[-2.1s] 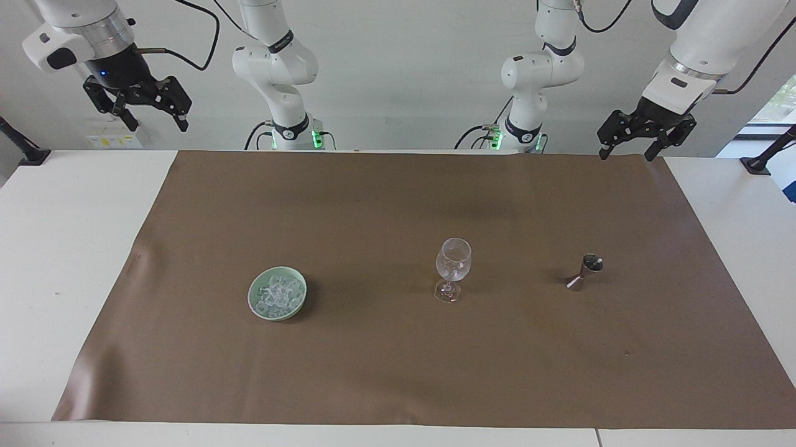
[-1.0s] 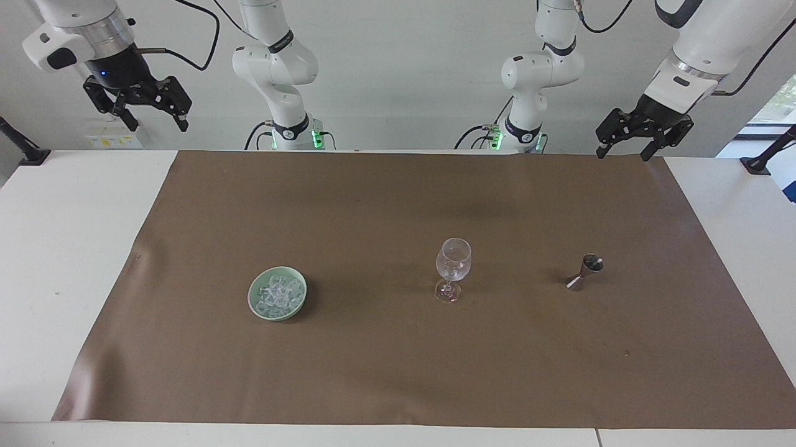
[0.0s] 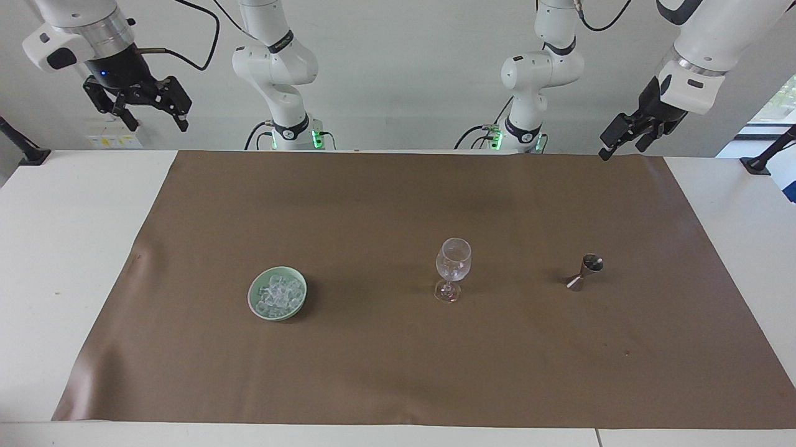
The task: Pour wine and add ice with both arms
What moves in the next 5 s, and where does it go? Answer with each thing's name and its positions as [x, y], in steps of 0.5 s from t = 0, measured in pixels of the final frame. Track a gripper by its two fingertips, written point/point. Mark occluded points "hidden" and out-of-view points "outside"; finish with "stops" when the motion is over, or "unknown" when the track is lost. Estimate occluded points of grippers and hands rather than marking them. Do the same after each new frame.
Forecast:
robot's left gripper: [605, 157]/[640, 149] [610, 162]/[635, 148] [618, 169]/[631, 152] [624, 184]/[626, 165] [632, 207]/[619, 181] [647, 231]/[622, 203] [647, 248]/[619, 221] [640, 258]/[610, 232] [631, 265]/[601, 241] stops

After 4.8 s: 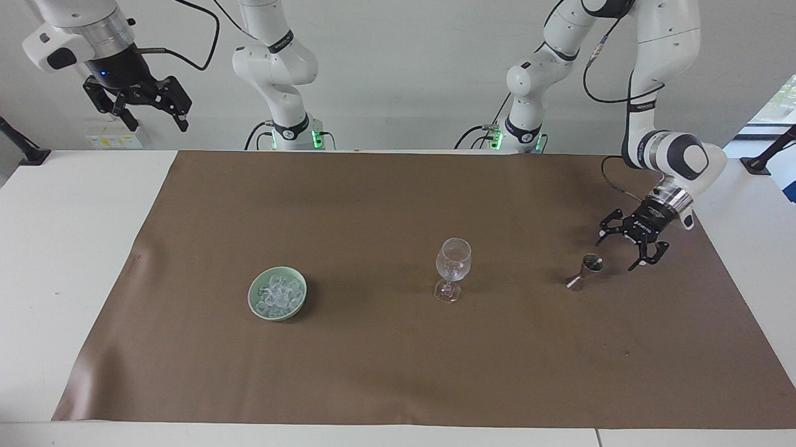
robot's left gripper: [630, 270]/[599, 247] [633, 270]/[601, 247] [639, 272]/[606, 249] [643, 276]/[609, 253] [642, 277]/[608, 254] [622, 281]/[590, 258] [609, 282]/[578, 259] [601, 285]/[570, 262] [598, 285]/[571, 266] [593, 285]/[570, 268] [591, 284]/[572, 271]

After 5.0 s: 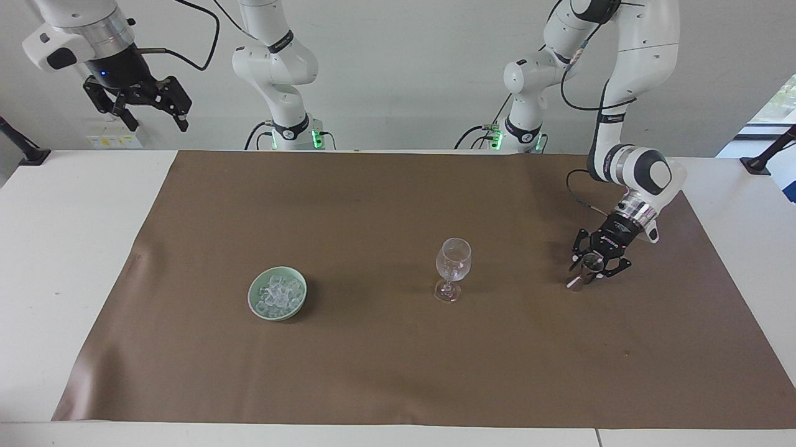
steel jigger: [585, 272] [583, 271] [584, 270] [587, 268] [589, 266] [585, 260] [566, 257] [546, 255] [526, 247] [502, 241] [497, 243]
robot's left gripper: [591, 284]/[572, 271] [586, 282]/[576, 275] [585, 281]/[577, 276] [585, 281]/[577, 276] [591, 278]/[583, 272] [590, 274]/[582, 268] [568, 269]/[560, 263] [541, 265]/[533, 259] [520, 258]/[512, 251] [502, 255]/[494, 248] [498, 255]/[490, 249]

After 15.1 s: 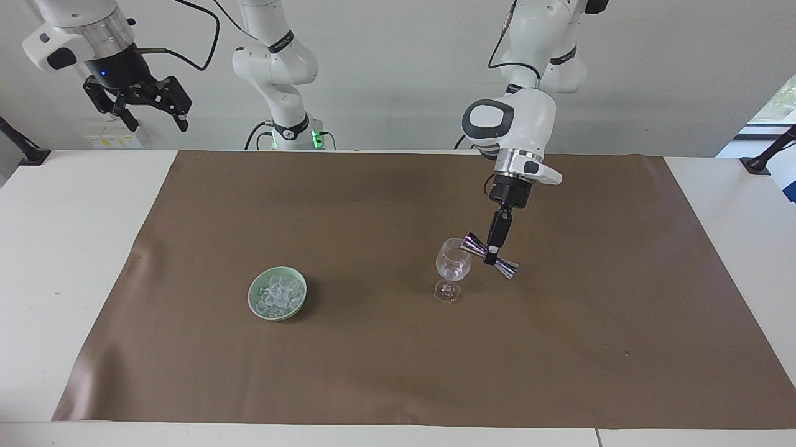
robot's left gripper: [490, 265]/[489, 264] [492, 265]/[491, 264] [493, 265]/[493, 264] [488, 262]/[488, 262] [487, 263]/[488, 263] [484, 262]/[485, 262] [485, 262]/[486, 262] [486, 262]/[486, 262] [487, 263]/[487, 263] [490, 261]/[489, 260] [508, 261]/[506, 260]

